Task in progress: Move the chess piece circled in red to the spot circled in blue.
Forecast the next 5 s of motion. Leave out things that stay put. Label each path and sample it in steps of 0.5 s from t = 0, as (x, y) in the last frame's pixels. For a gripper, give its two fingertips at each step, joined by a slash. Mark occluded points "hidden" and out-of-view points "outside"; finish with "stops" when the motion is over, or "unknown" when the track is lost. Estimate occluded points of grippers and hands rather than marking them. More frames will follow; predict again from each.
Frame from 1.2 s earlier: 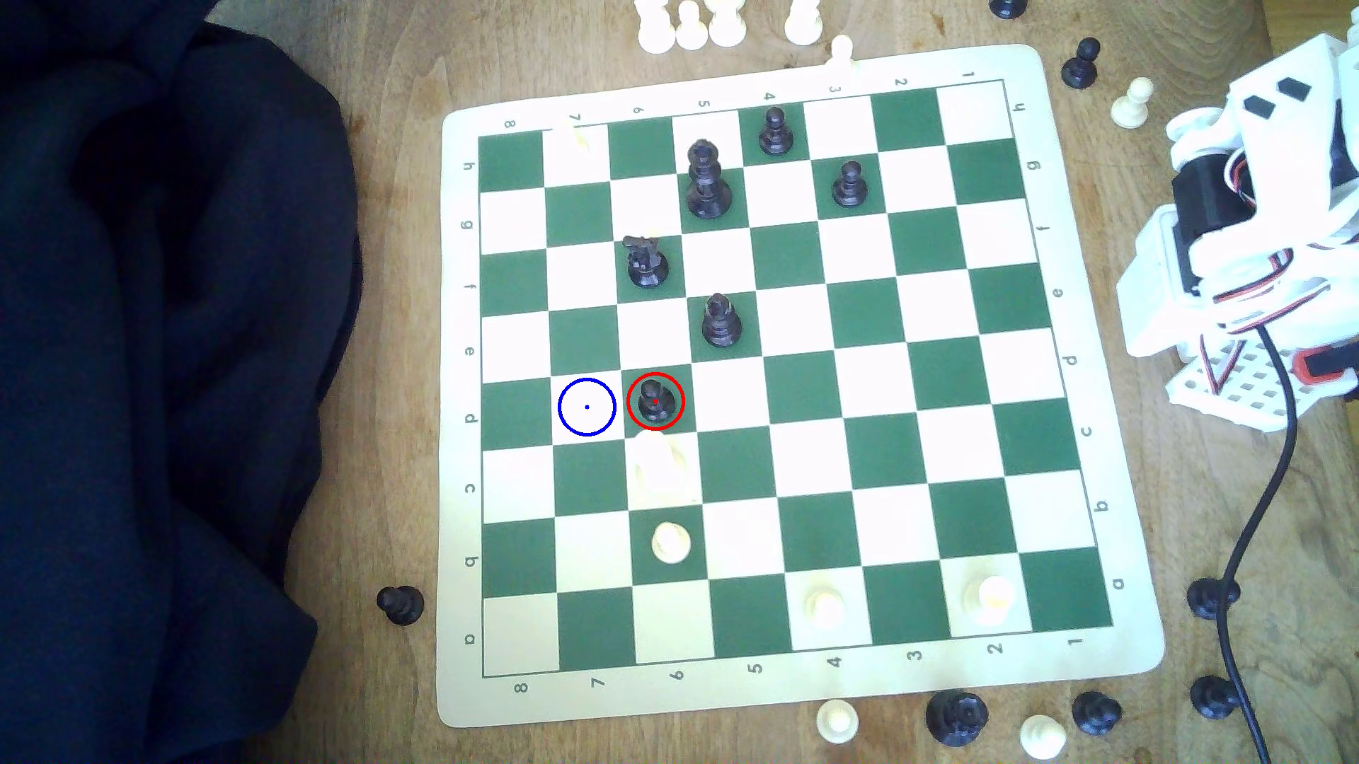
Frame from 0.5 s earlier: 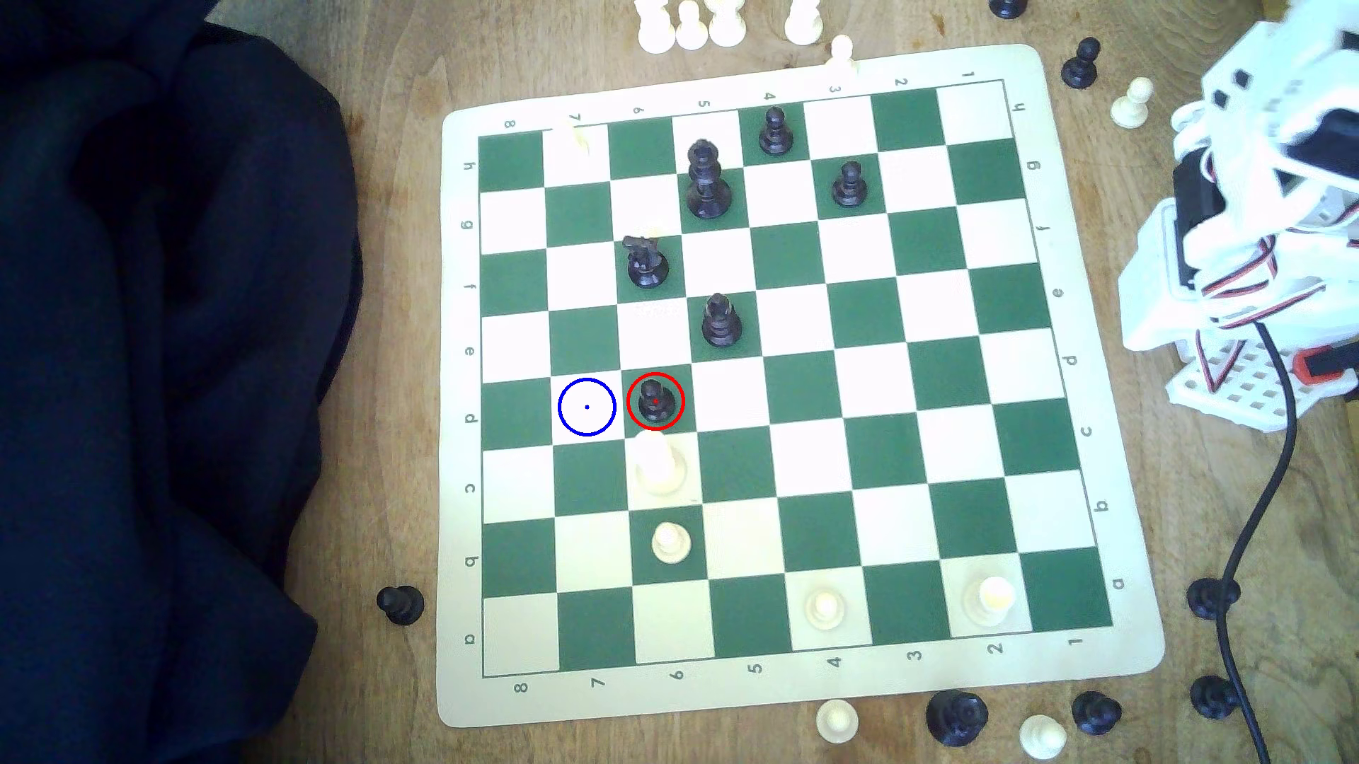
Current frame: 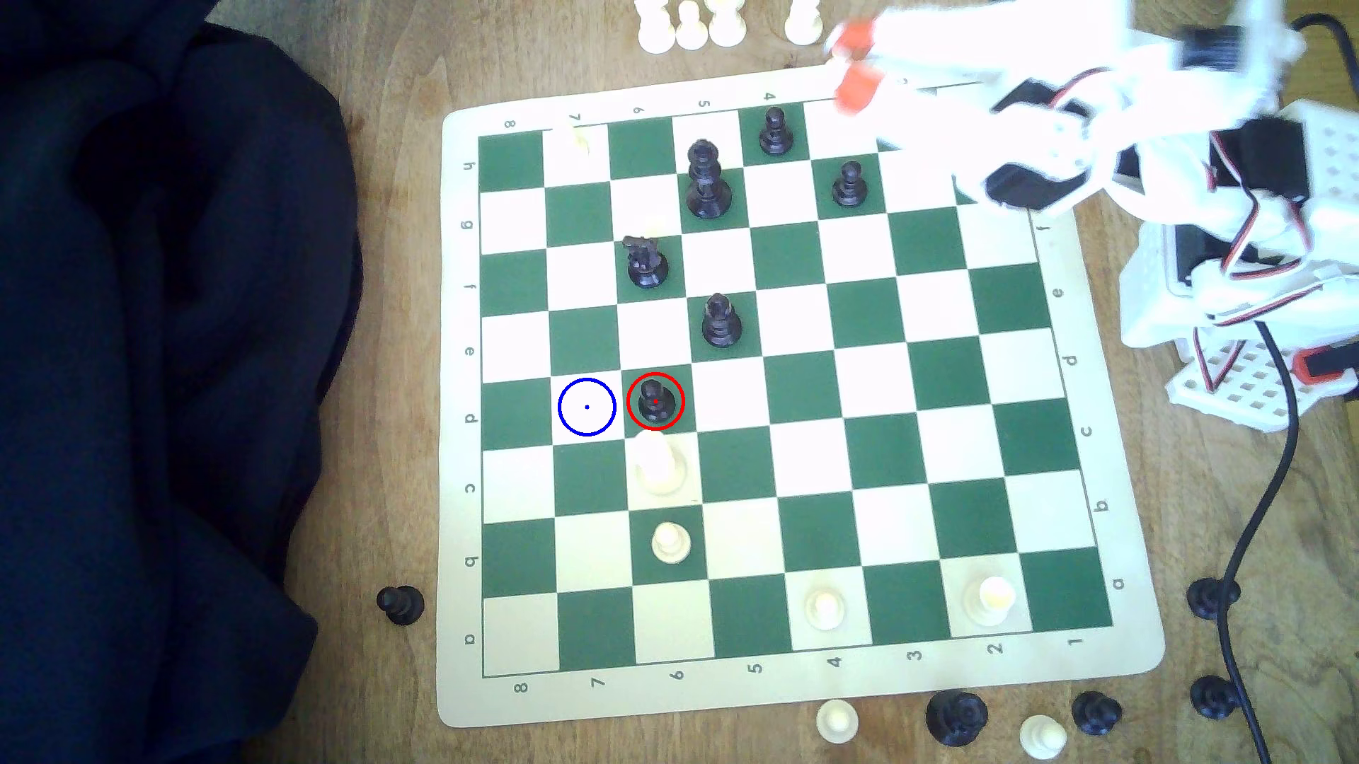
gripper: (812, 94)/(813, 83) (772, 260)/(768, 241) (727, 325)/(722, 311) (684, 373)/(679, 348) (618, 365)/(618, 329) (632, 375)/(633, 340) (637, 389)/(638, 355) (634, 399)/(634, 368) (639, 417)/(639, 389) (637, 416)/(637, 403) (578, 400)/(578, 386)

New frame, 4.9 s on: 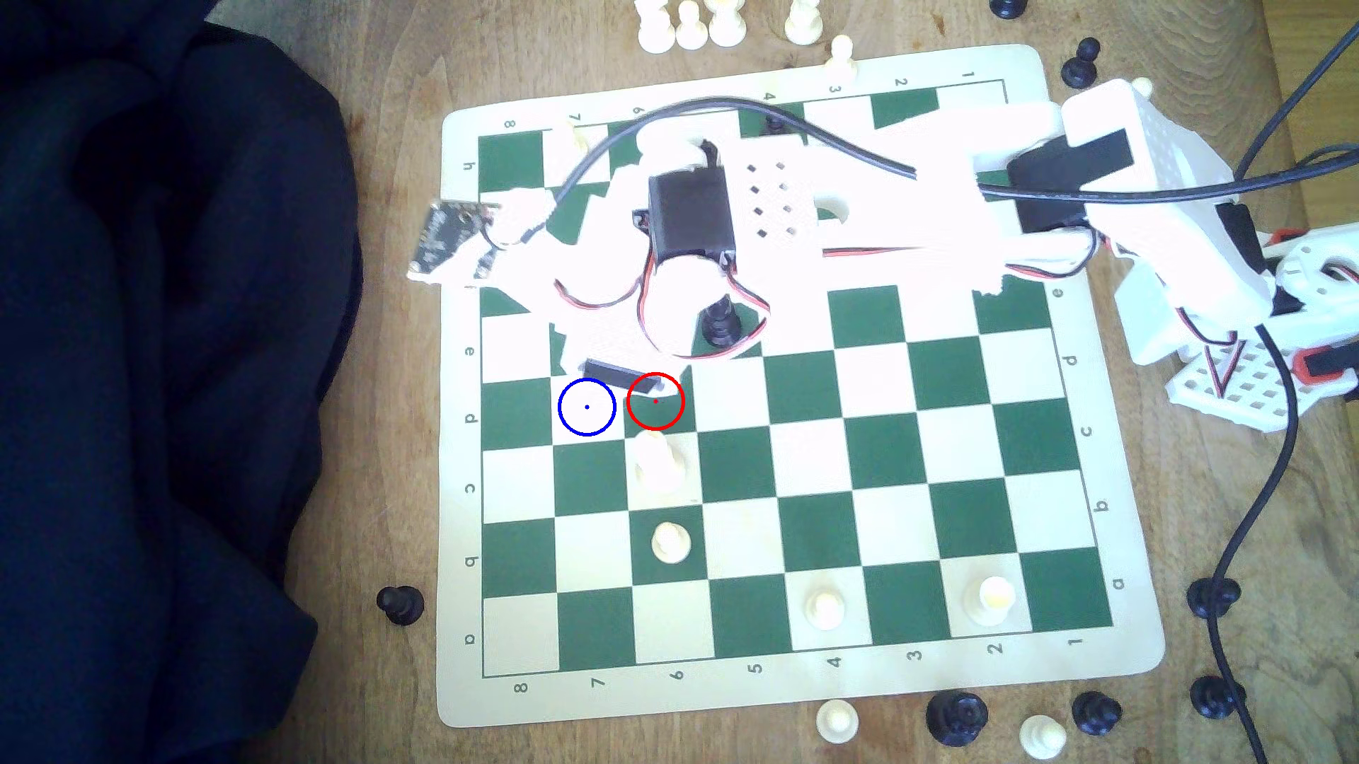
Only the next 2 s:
gripper: (590, 396)/(591, 382) (564, 420)/(564, 407) (571, 429)/(572, 416) (581, 429)/(582, 382) (608, 377)/(608, 319)

